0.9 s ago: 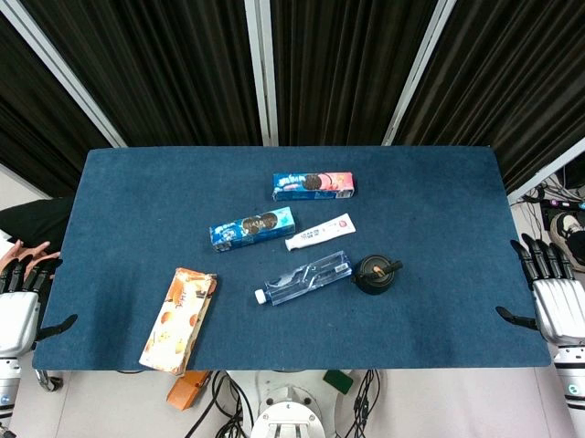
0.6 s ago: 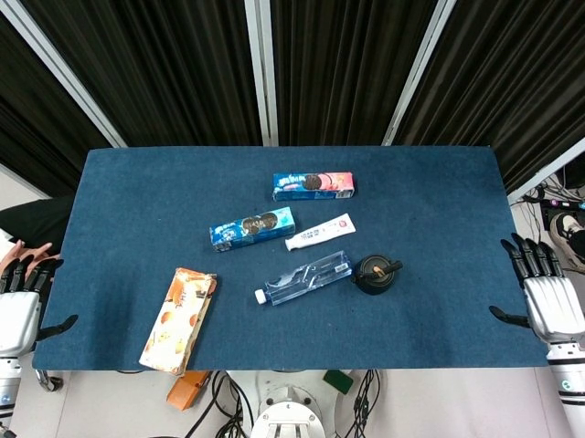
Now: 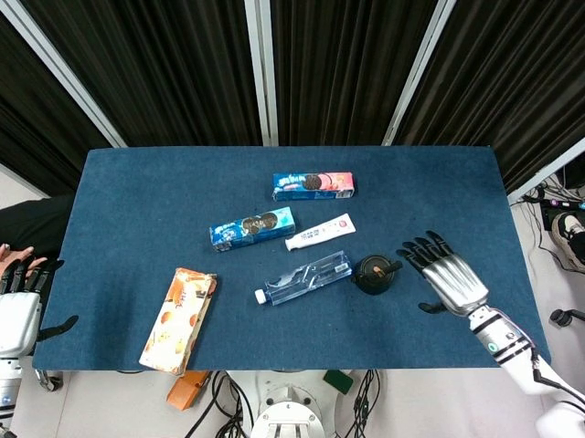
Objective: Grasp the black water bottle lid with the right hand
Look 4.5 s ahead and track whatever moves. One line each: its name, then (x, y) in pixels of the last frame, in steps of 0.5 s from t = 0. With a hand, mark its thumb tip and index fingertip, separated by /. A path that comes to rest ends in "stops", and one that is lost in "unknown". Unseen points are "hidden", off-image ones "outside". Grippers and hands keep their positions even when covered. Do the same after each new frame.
black water bottle lid: (376, 275) (376, 275) (376, 275) (375, 275) (374, 277) (378, 281) (384, 279) (391, 280) stops
left robot hand: (77, 317)/(63, 262) (77, 318)/(62, 263) (75, 319)/(60, 264) (73, 320)/(56, 265) (72, 321)/(51, 265) (73, 320)/(51, 265) (73, 320)/(52, 265) (74, 321)/(55, 266) (75, 322)/(59, 266) (76, 321)/(61, 266)
right robot hand: (420, 305)/(398, 252) (397, 299)/(374, 259) (391, 298)/(372, 269) (389, 302)/(373, 273) (385, 303)/(375, 276) (382, 299)/(376, 276) (375, 296)/(381, 274) (377, 293)/(388, 276) (382, 291)/(391, 277) (381, 289)/(387, 275)

